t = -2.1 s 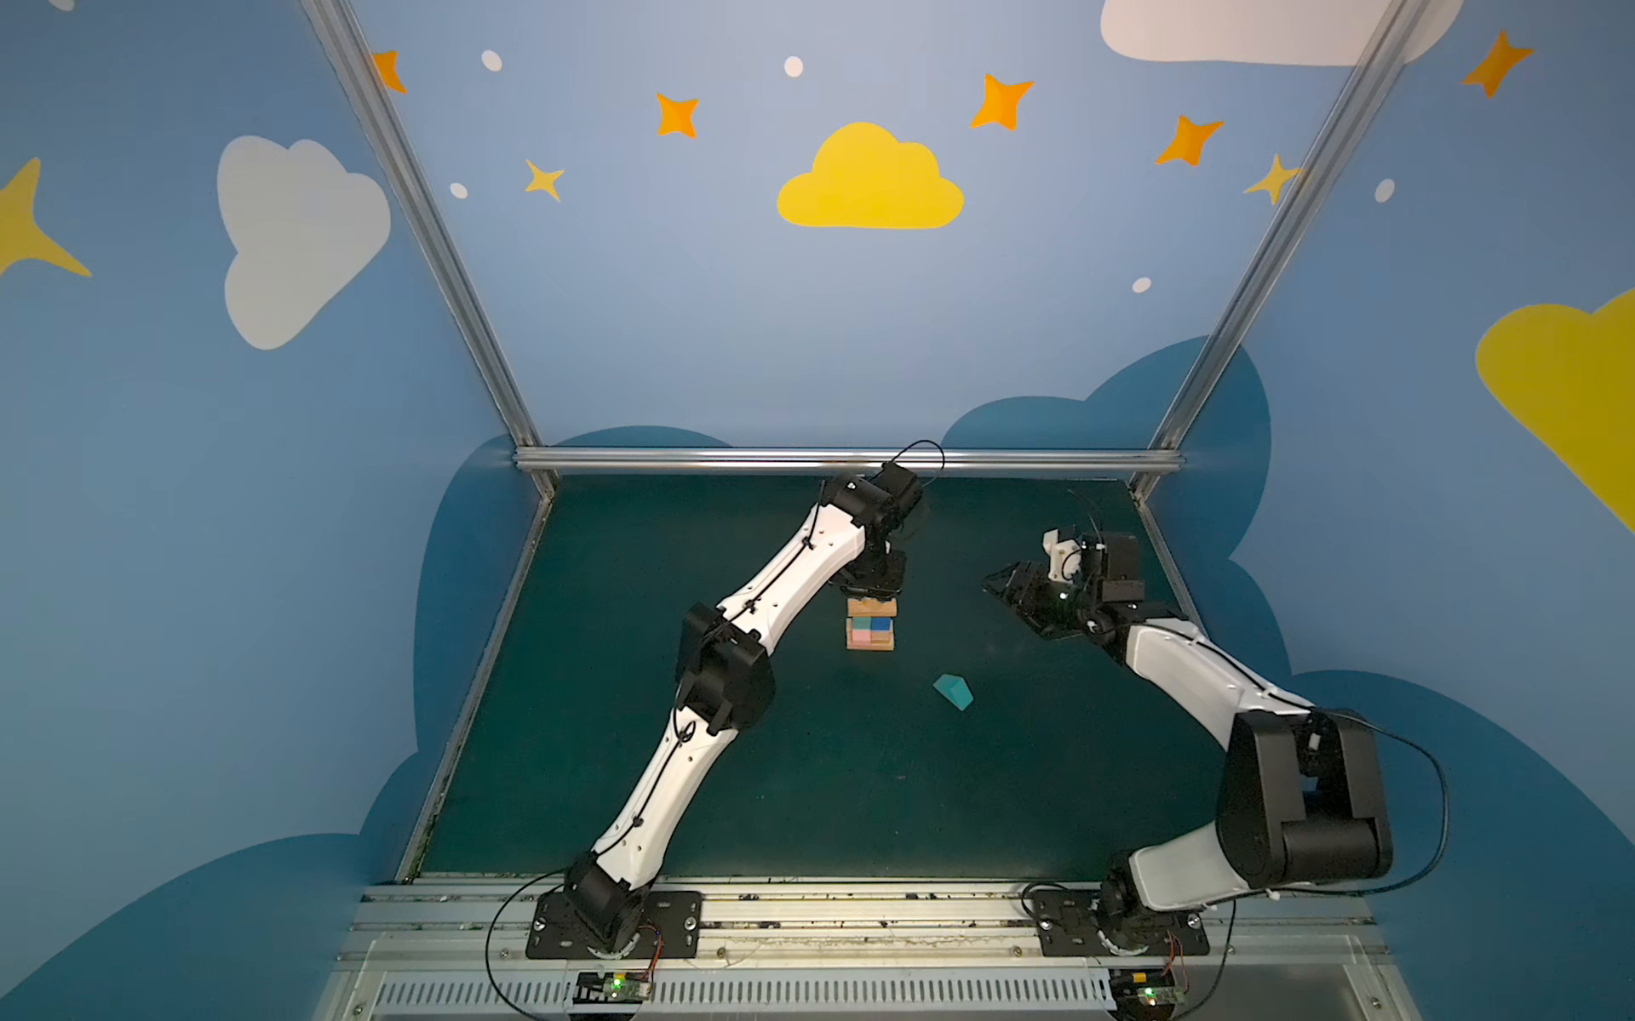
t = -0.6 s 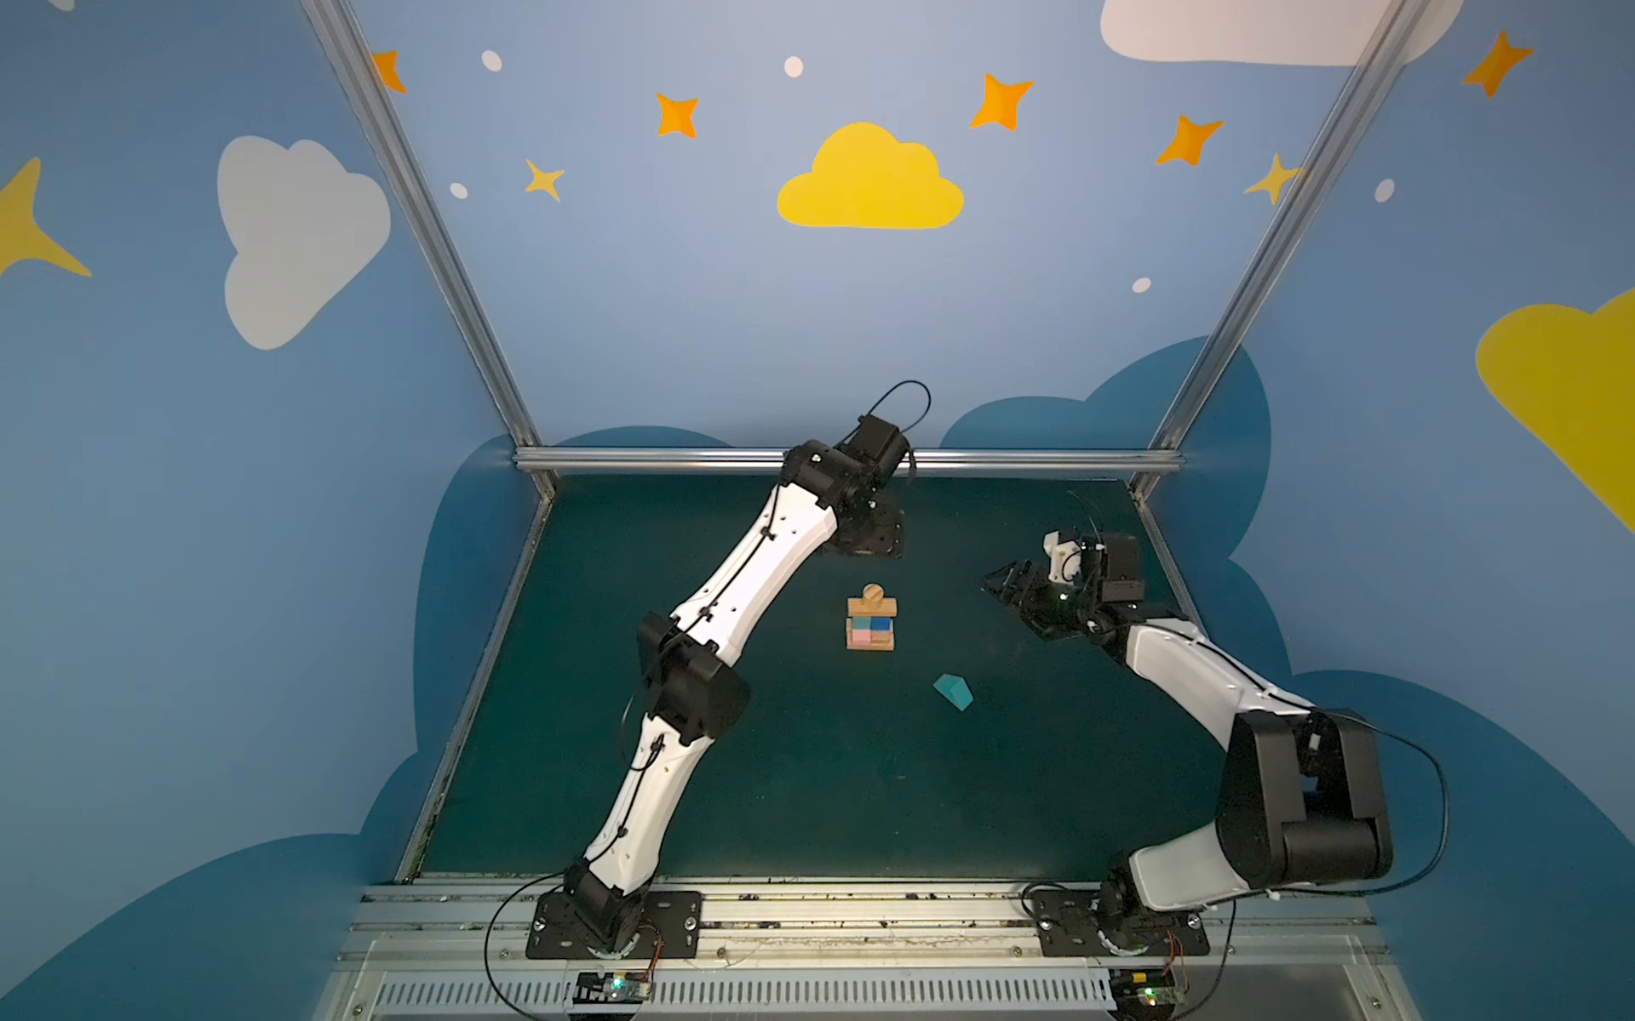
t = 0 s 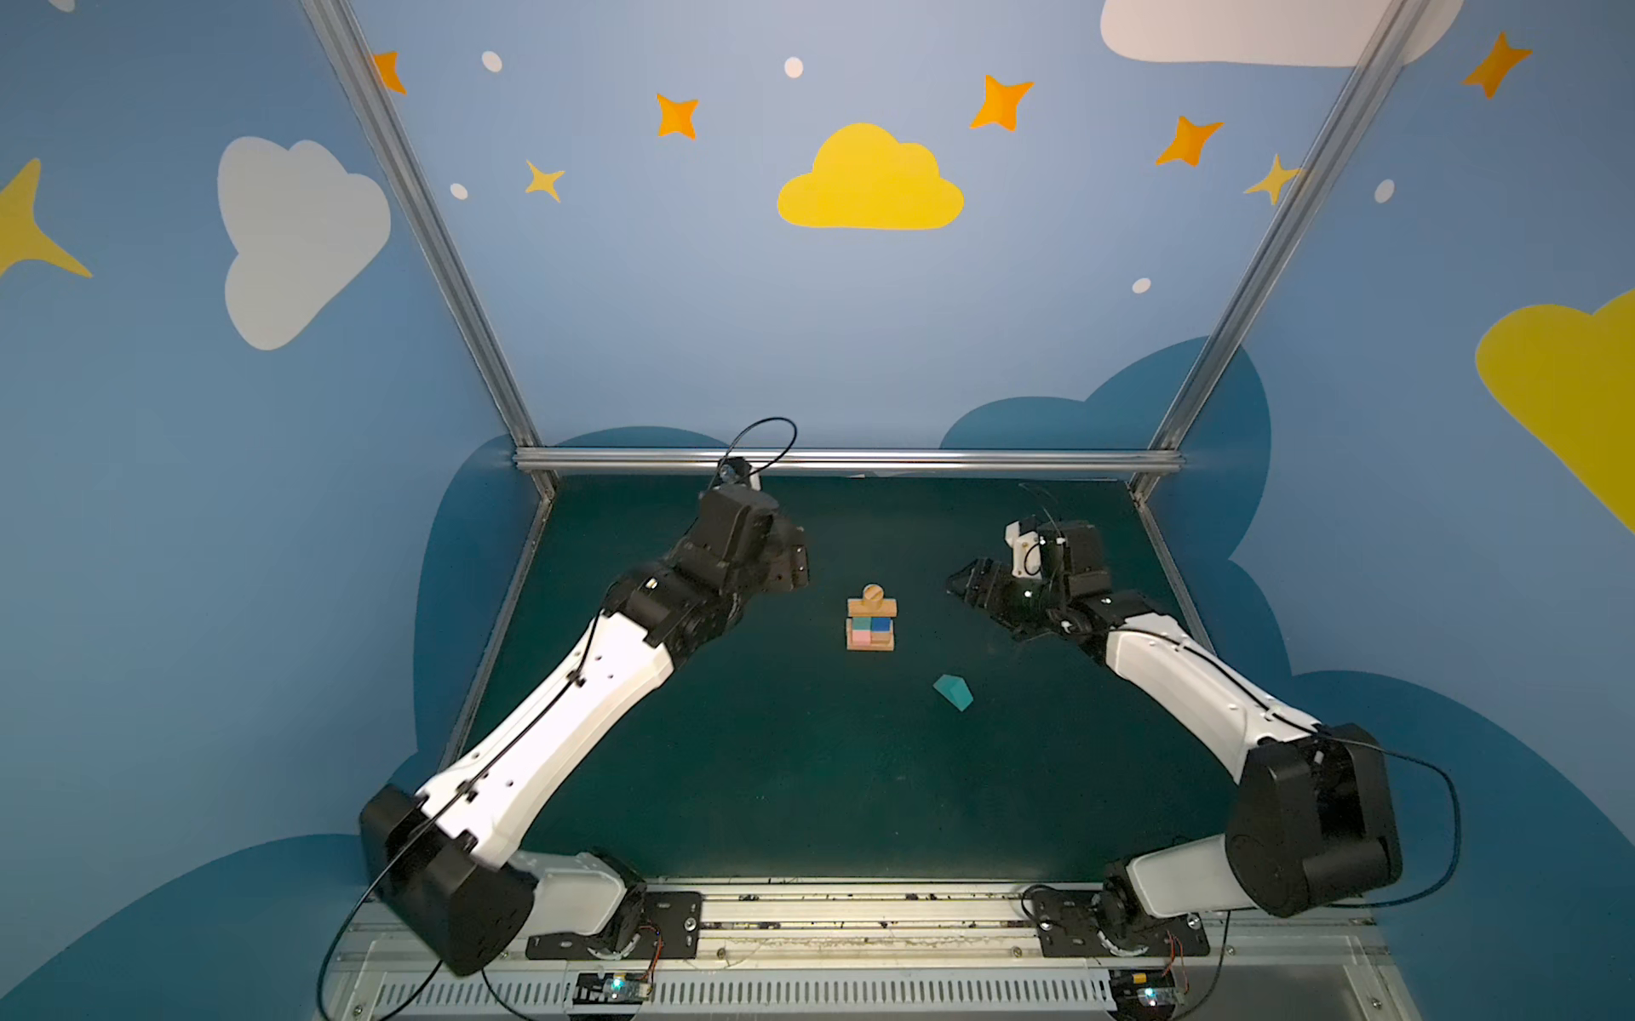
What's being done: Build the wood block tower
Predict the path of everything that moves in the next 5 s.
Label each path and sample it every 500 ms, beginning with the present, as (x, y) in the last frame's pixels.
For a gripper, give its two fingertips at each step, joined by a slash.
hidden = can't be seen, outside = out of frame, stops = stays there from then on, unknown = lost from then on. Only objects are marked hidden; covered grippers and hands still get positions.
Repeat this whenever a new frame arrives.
robot's left gripper: (742, 540)/(803, 543) (693, 583)/(753, 579) (692, 578)/(751, 571) (691, 578)/(749, 570) (690, 579)/(748, 571) (689, 580)/(747, 571) (687, 580)/(745, 571) (683, 583)/(740, 573) (679, 587)/(736, 577) (671, 586)/(729, 574) (665, 589)/(721, 575)
robot's right gripper: (950, 581)/(981, 599) (936, 647)/(936, 647) (938, 695)/(938, 695) (948, 709)/(948, 709) (963, 708)/(963, 708) (973, 692)/(973, 692) (986, 686)/(986, 686) (969, 665)/(1001, 680) (962, 658)/(991, 678) (942, 647)/(975, 671) (937, 662)/(973, 687)

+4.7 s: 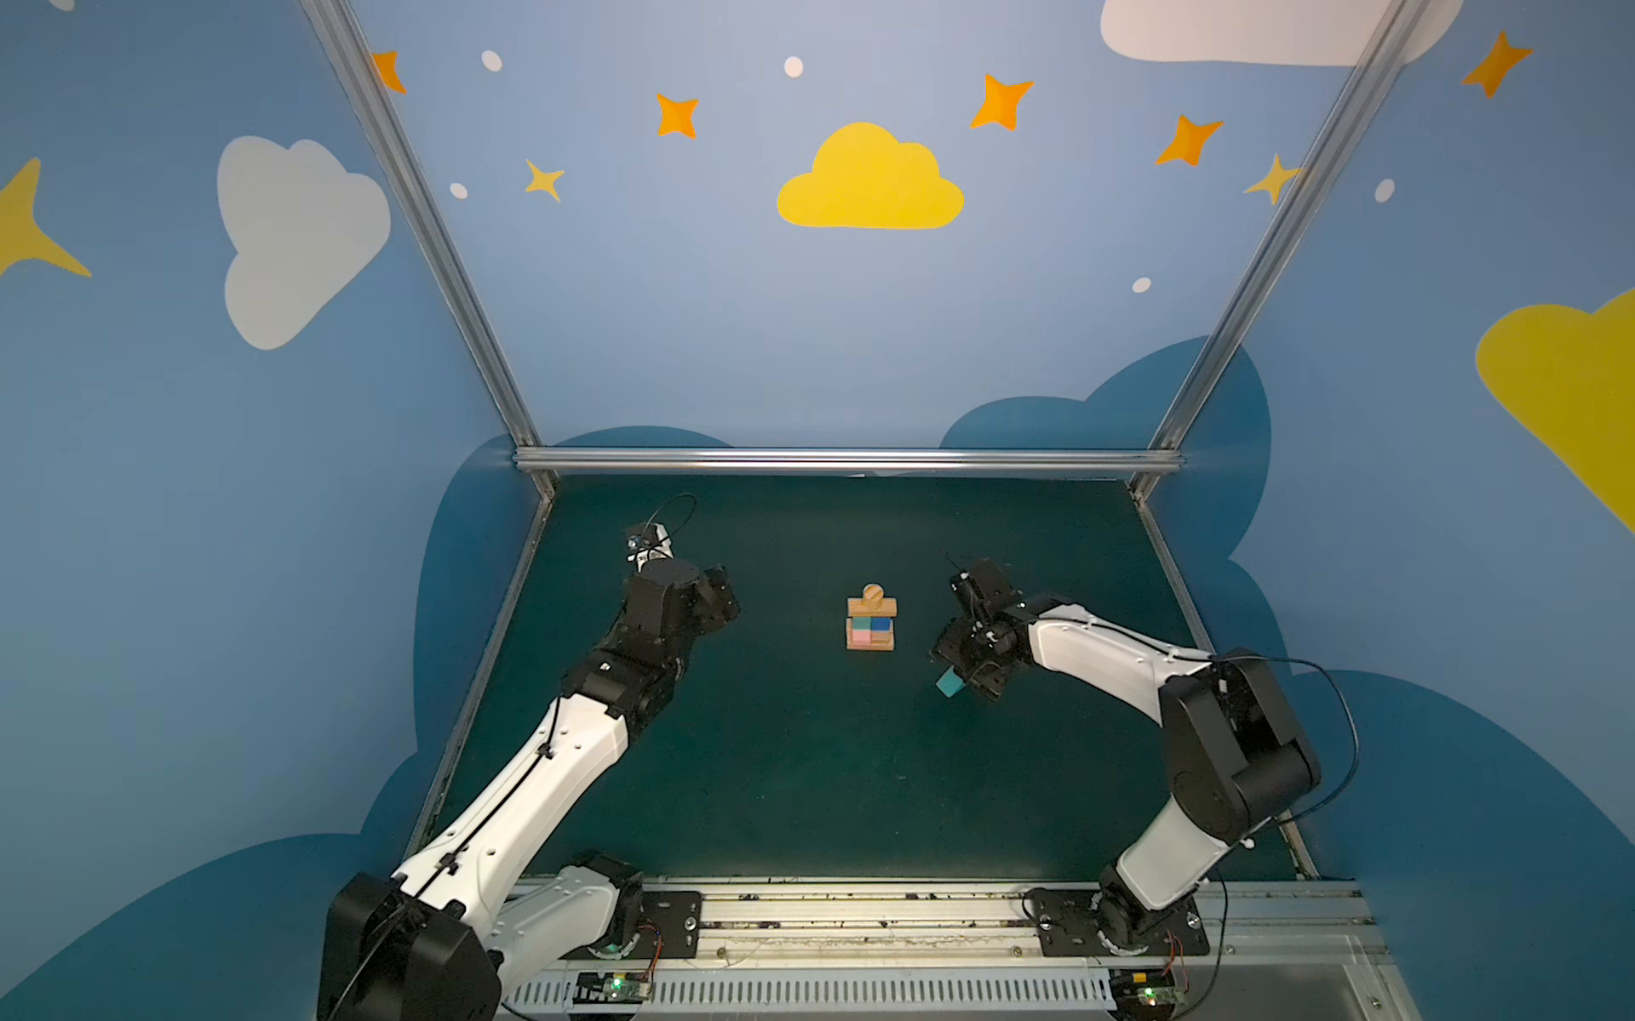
robot's right gripper: (938, 656)/(973, 681) (938, 664)/(971, 688) (946, 665)/(970, 682) (950, 670)/(969, 683) (956, 675)/(971, 682) (961, 693)/(983, 695) stops

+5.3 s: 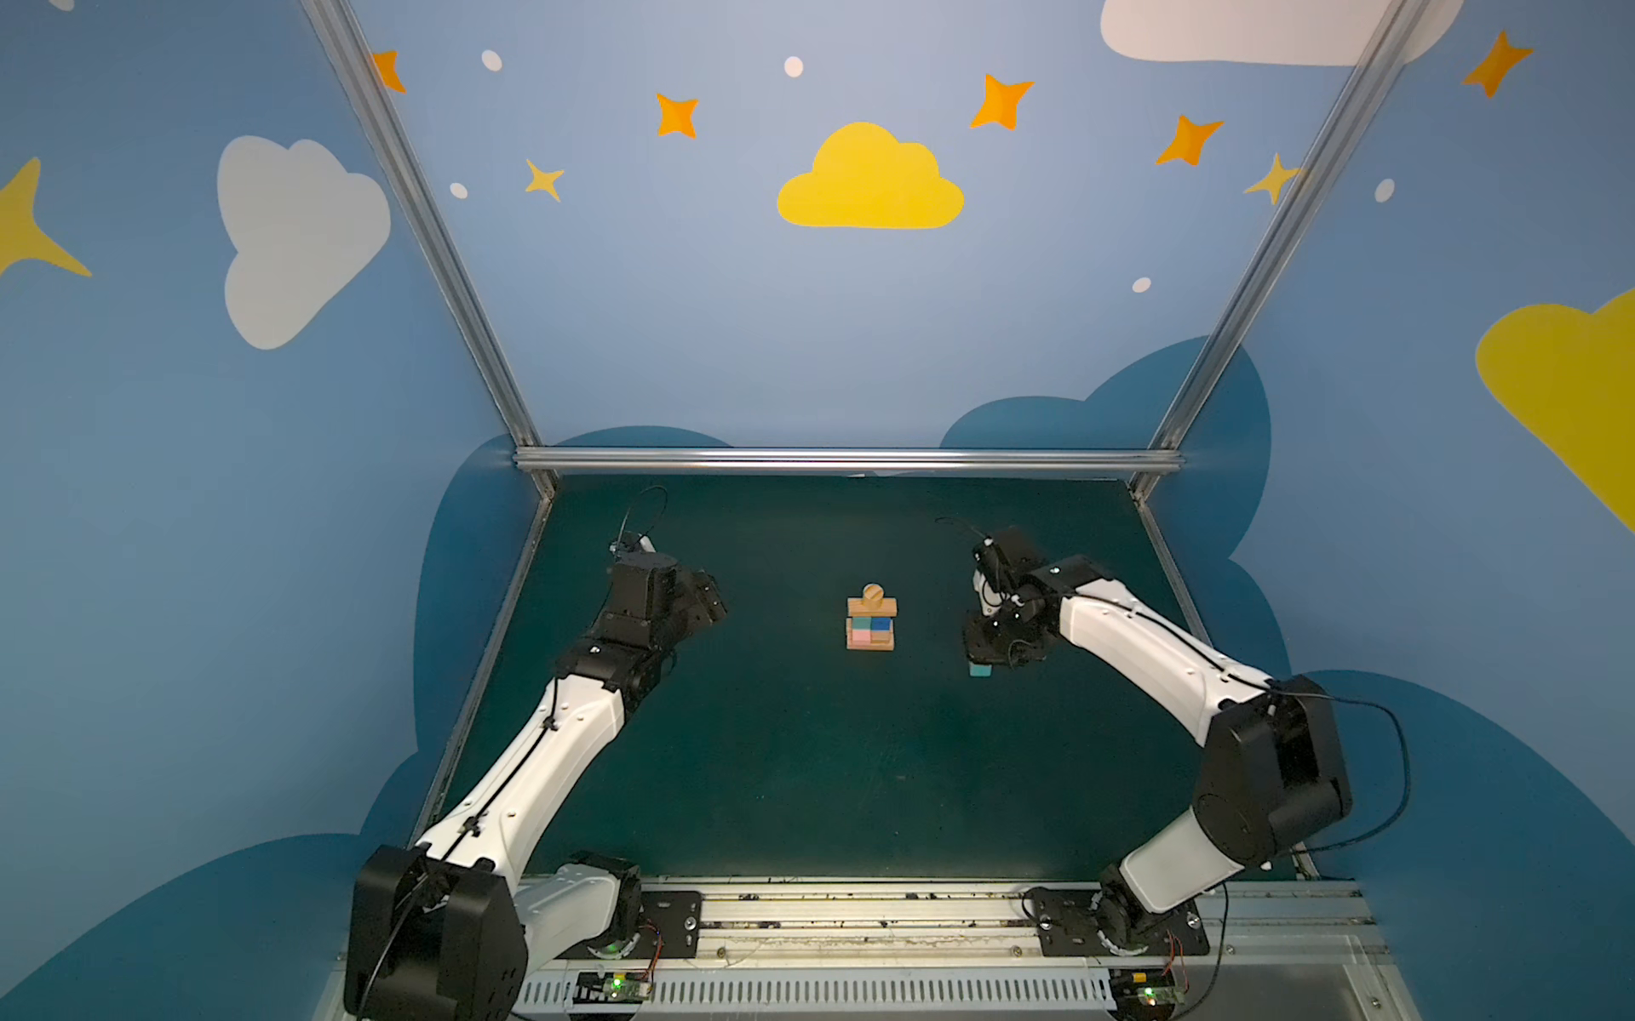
teal house-shaped block: (978, 661) (972, 582) (939, 528) (906, 545) (881, 570) (877, 575) (871, 577) stops
robot's right gripper: (972, 655)/(988, 655) (971, 563)/(986, 558) (935, 533)/(945, 524) (909, 553)/(915, 541) (886, 578)/(890, 565) (887, 583)/(888, 569) (879, 585)/(879, 571) stops

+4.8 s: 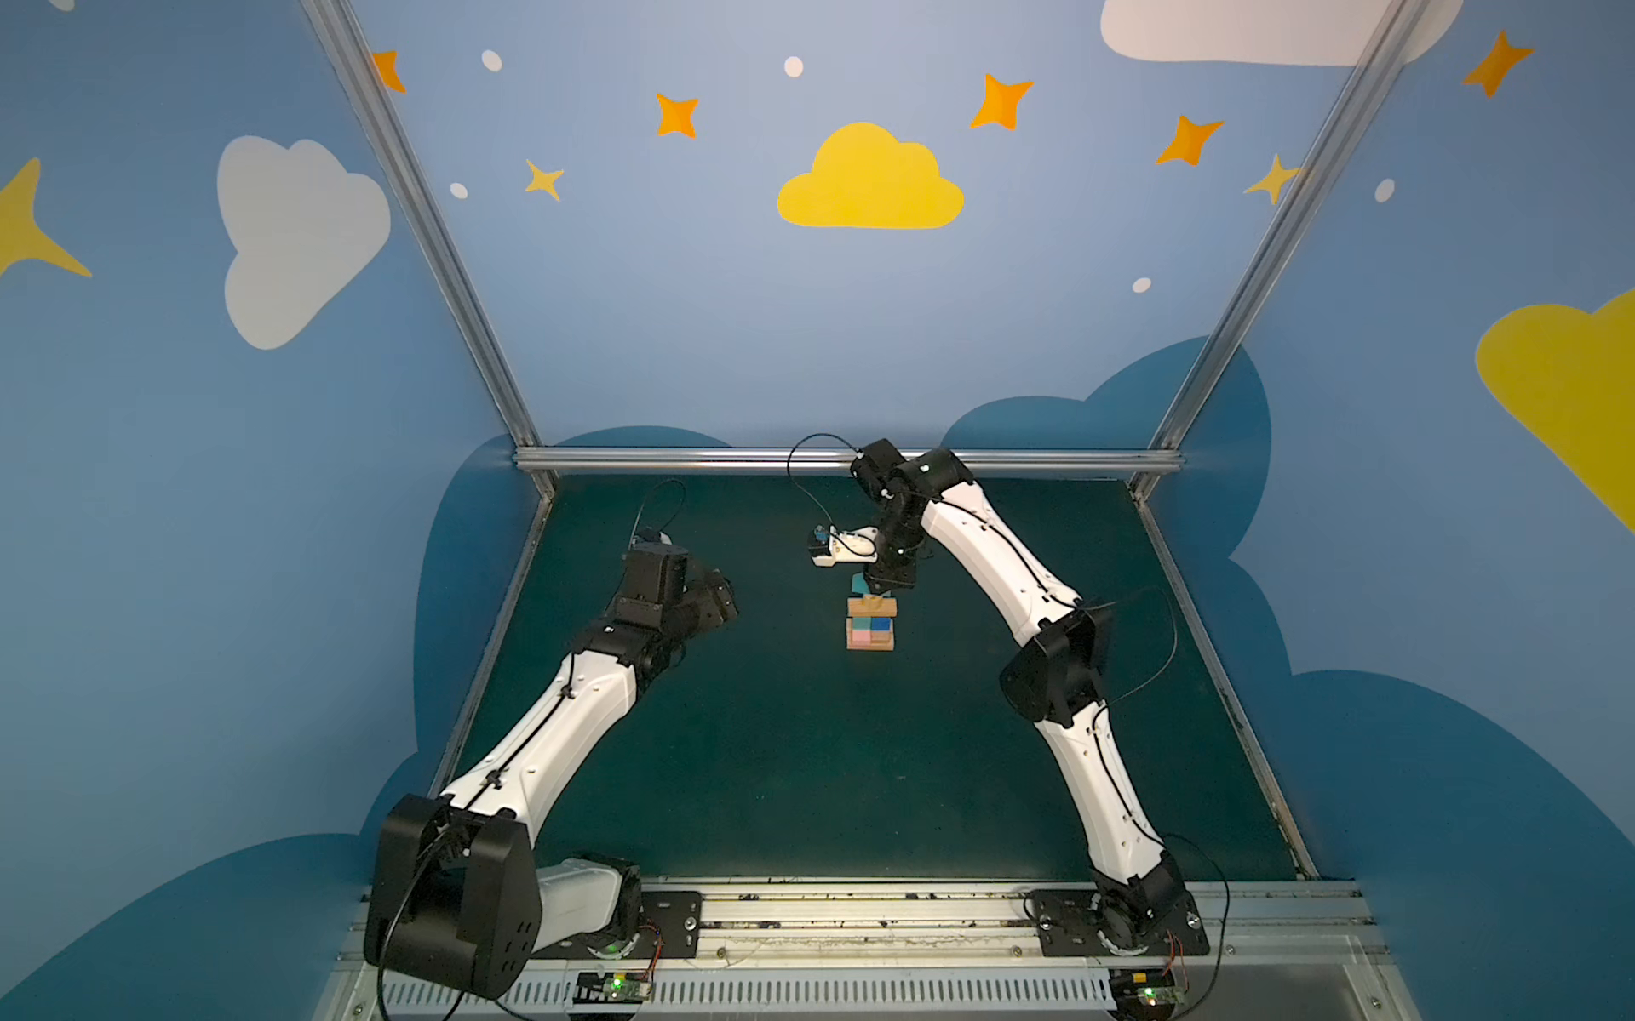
robot's left gripper: (680, 605)/(730, 589) (680, 606)/(730, 590) (680, 605)/(730, 589) (680, 603)/(730, 586) (680, 603)/(730, 586) (680, 603)/(730, 586) (680, 604)/(730, 588) (682, 601)/(732, 585) (700, 599)/(744, 584) (744, 571)/(785, 561) (809, 569)/(833, 565)
robot's right gripper: (873, 592)/(873, 578) (872, 593)/(873, 580) (873, 595)/(873, 582) (873, 593)/(873, 580) (873, 594)/(873, 578) (873, 599)/(873, 573) (871, 607)/(872, 563) (868, 579)/(872, 529) (856, 545)/(863, 531) (883, 557)/(883, 557) (920, 617)/(920, 617)

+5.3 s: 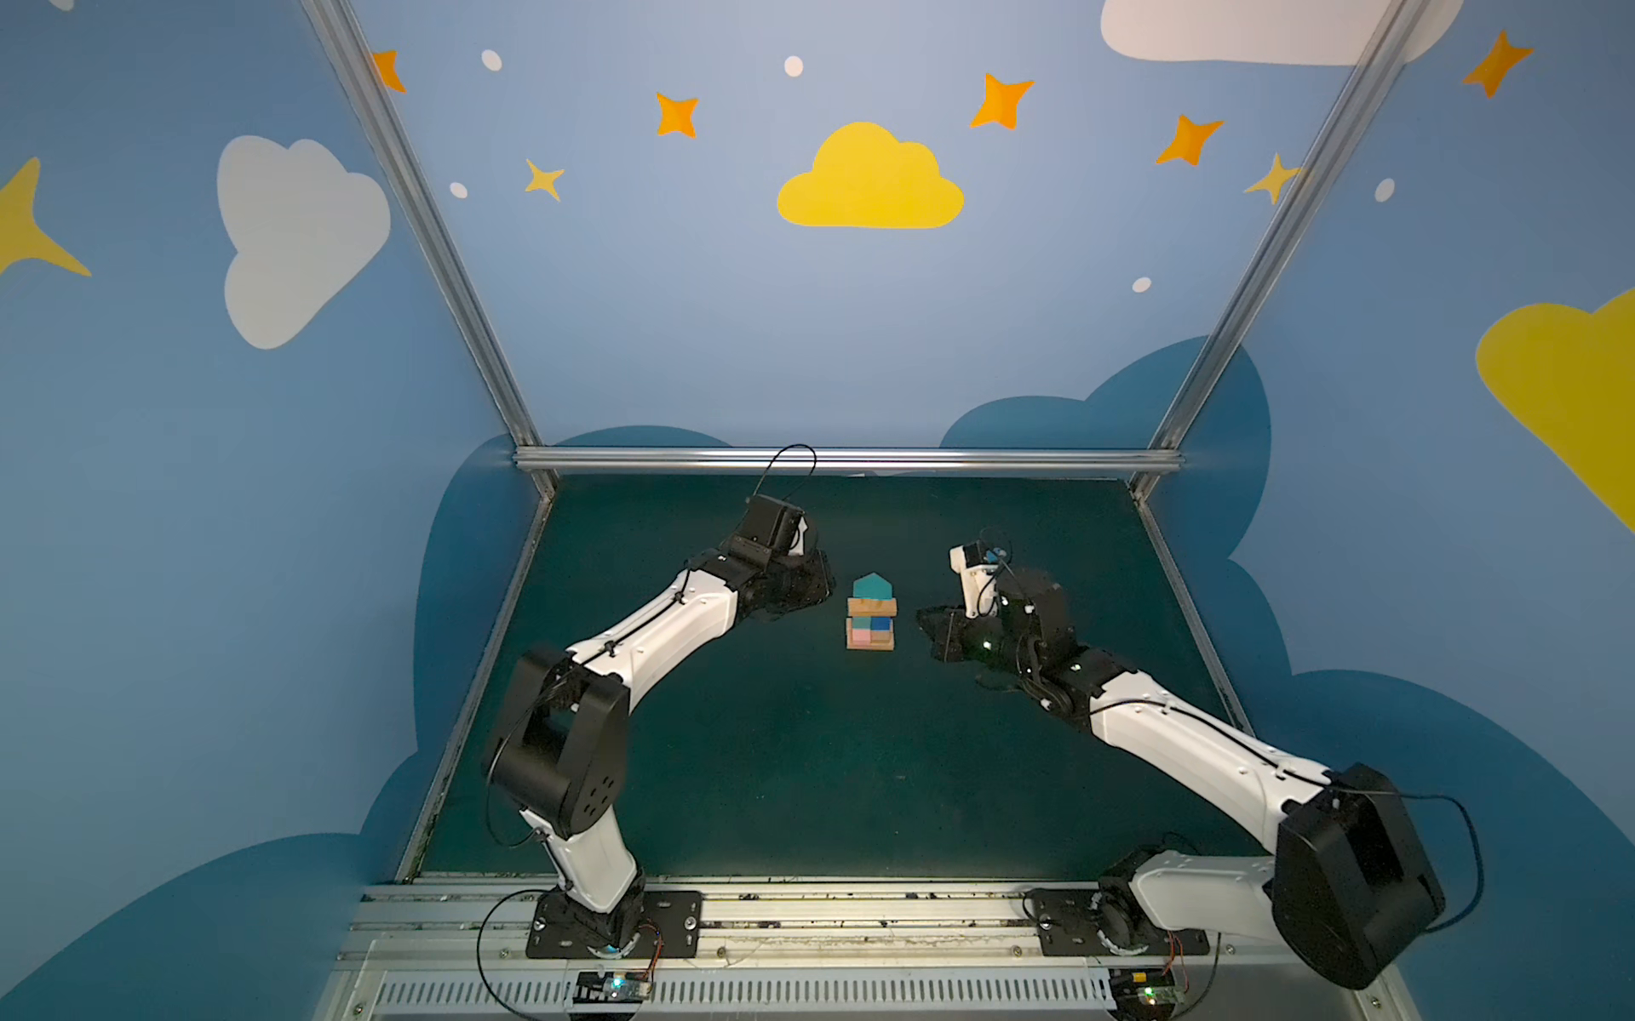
robot's right gripper: (918, 614)/(918, 614) (900, 619)/(900, 619) (896, 620)/(896, 620) (896, 619)/(896, 619) (896, 619)/(896, 619) (897, 620)/(897, 620) (897, 620)/(897, 620) (898, 620)/(898, 620) (906, 619)/(906, 619) (913, 563)/(913, 563) (890, 559)/(890, 559)

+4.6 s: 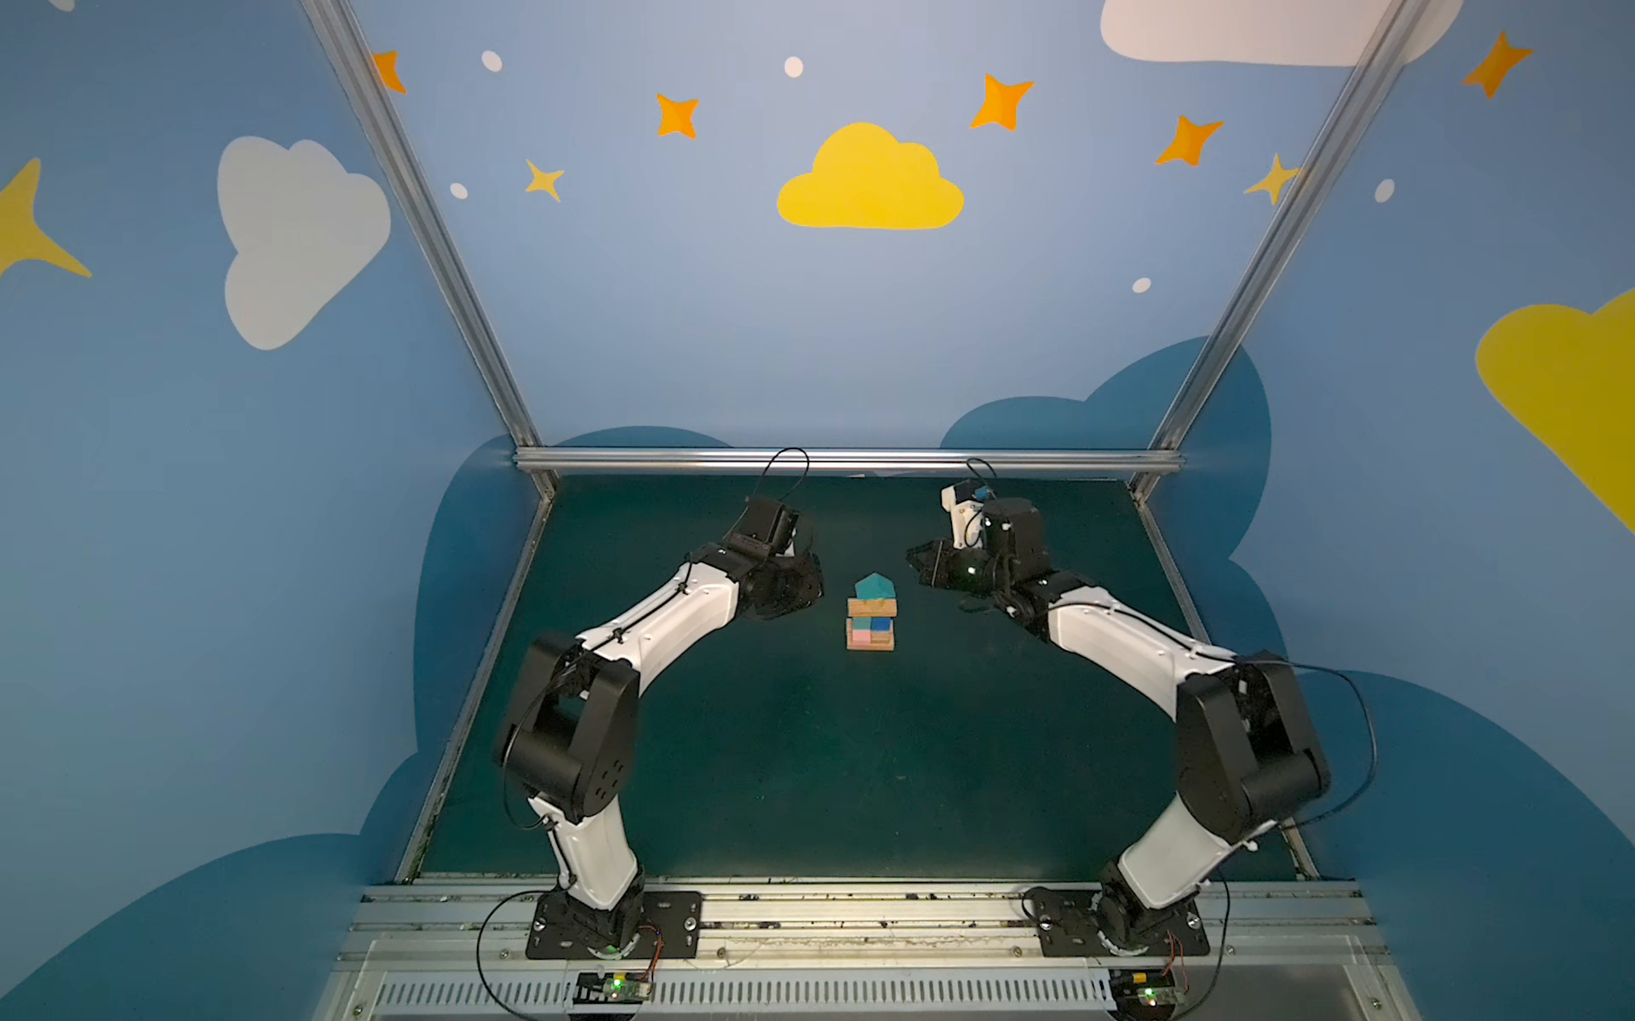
robot's left gripper: (820, 590)/(820, 590) (811, 589)/(811, 589) (811, 587)/(811, 587) (811, 586)/(811, 586) (811, 586)/(811, 586) (796, 574)/(796, 574) (691, 573)/(722, 569) (586, 643)/(655, 629) (599, 648)/(664, 639) (620, 637)/(681, 633) (614, 623)/(674, 615)
robot's right gripper: (907, 554)/(907, 554) (888, 559)/(888, 559) (884, 564)/(884, 564) (884, 568)/(884, 568) (887, 567)/(887, 567) (943, 524)/(943, 524) (1036, 548)/(1060, 551) (1053, 625)/(1110, 633) stops

